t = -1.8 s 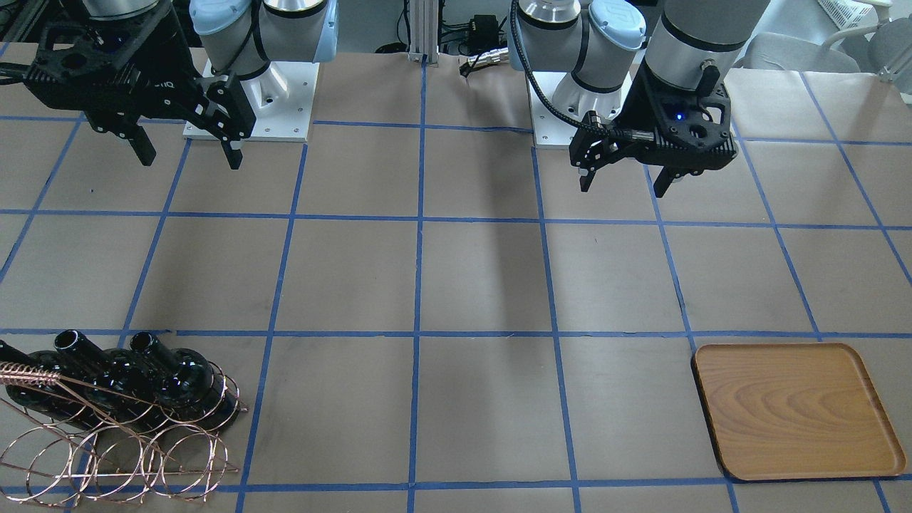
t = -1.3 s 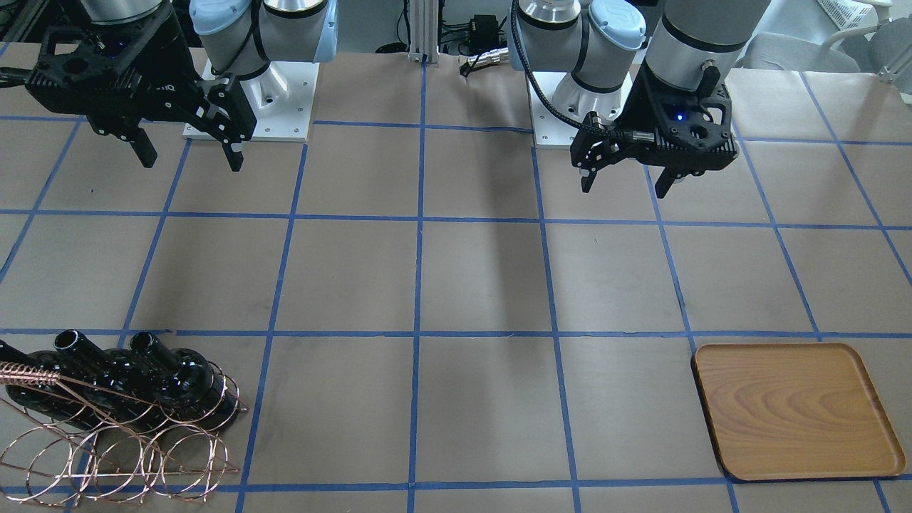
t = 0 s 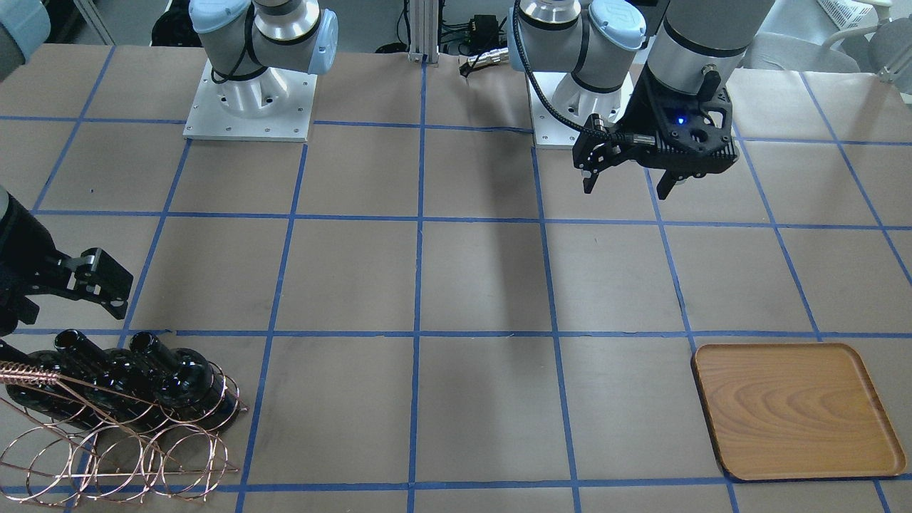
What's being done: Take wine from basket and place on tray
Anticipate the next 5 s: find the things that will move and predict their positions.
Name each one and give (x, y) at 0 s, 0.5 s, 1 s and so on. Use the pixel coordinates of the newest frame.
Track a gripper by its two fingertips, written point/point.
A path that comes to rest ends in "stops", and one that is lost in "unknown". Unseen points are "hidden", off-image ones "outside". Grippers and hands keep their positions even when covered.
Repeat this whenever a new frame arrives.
dark wine bottle: (114, 378) (114, 378) (114, 378) (114, 378) (114, 378) (104, 356) (85, 315) (178, 276) (280, 246) (347, 250) (414, 255)
robot's left gripper: (655, 195)/(588, 190) (658, 196)/(590, 191) (657, 196)/(590, 191) (658, 196)/(591, 191) (658, 196)/(591, 192) (660, 197)/(592, 193) (670, 197)/(601, 194) (695, 200)/(628, 199) (735, 203)/(669, 205) (757, 204)/(692, 208) (781, 206)/(717, 210)
robot's right gripper: (113, 307)/(27, 310) (114, 331)/(33, 336) (106, 346)/(37, 351) (98, 350)/(38, 353) (81, 351)/(52, 352) (36, 334)/(2, 336) (30, 254)/outside (144, 205)/(114, 204) (275, 205)/(249, 201) (387, 212)/(365, 207) (436, 217)/(414, 212)

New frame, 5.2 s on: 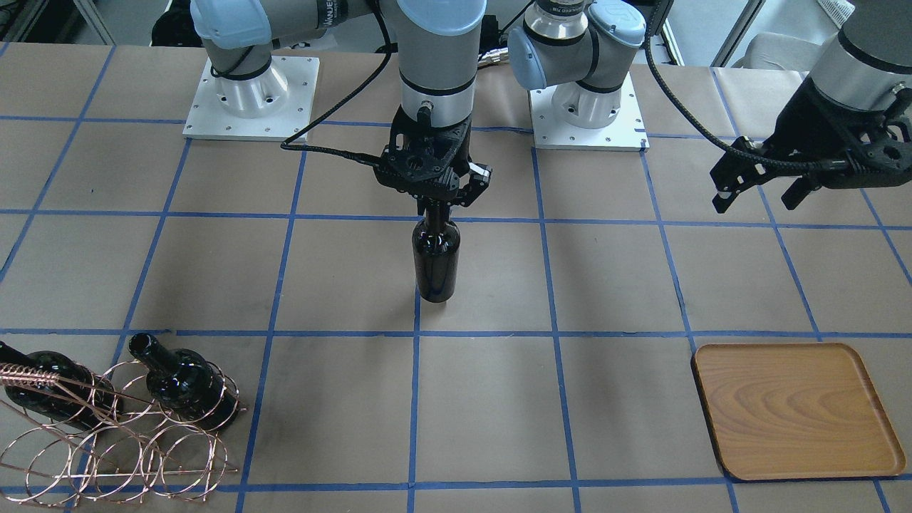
robot's left gripper: (782, 206)/(718, 210) (781, 207)/(717, 210) (777, 207)/(713, 210) (771, 209)/(708, 212) (753, 222)/(685, 221) (706, 226)/(638, 219) (593, 207)/(524, 195) (501, 197)/(437, 183) (475, 210)/(416, 196) (464, 225)/(413, 213) (457, 226)/(418, 216)
robot's right gripper: (441, 217)/(419, 212) (440, 212)/(418, 206) (442, 214)/(420, 209) (463, 217)/(403, 203) (447, 216)/(381, 206) (335, 210)/(260, 204) (255, 201)/(173, 200) (246, 184)/(161, 183) stops

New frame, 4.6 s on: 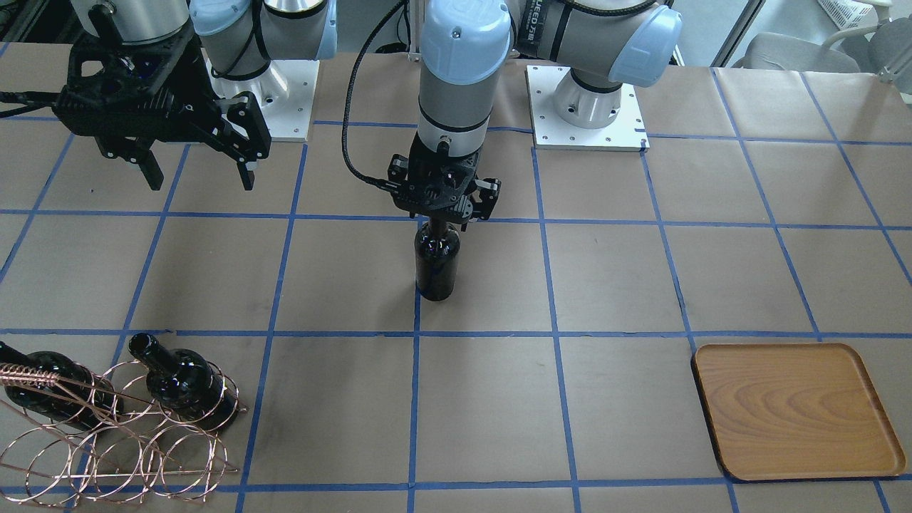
dark wine bottle: (437, 256) (443, 260) (448, 263) (475, 271) (590, 302) (677, 328) (742, 350) (807, 372) (841, 388) (840, 398) (838, 408)
robot's left gripper: (462, 226)/(414, 214) (457, 226)/(418, 216) (449, 224)/(429, 219) (501, 236)/(478, 230) (682, 276)/(655, 271) (858, 312)/(829, 307) outside/(887, 337) (910, 354)/(884, 349) (903, 369)/(878, 364) (901, 372)/(876, 367) outside/(862, 346)

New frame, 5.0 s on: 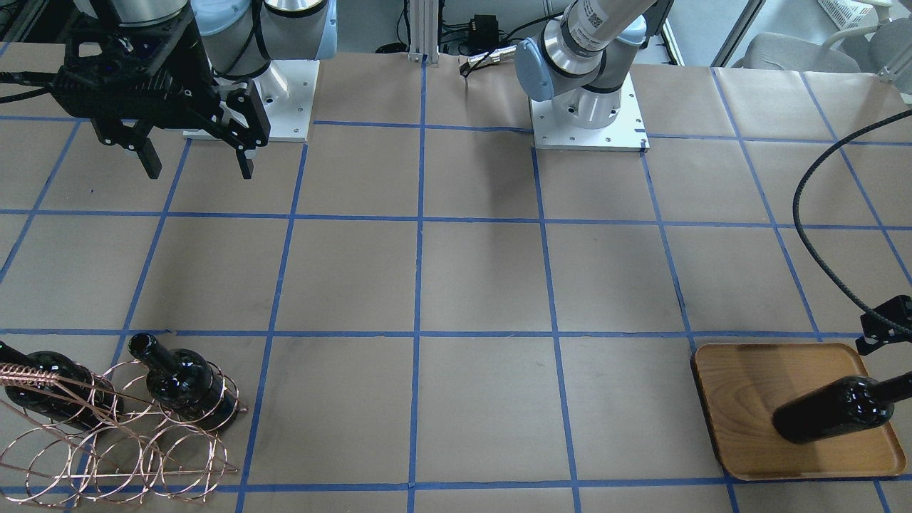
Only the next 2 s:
robot's left gripper: outside/(862, 343) (897, 279)/(823, 275) (781, 219)/(705, 218) (692, 186)/(618, 179) (667, 182)/(593, 173)

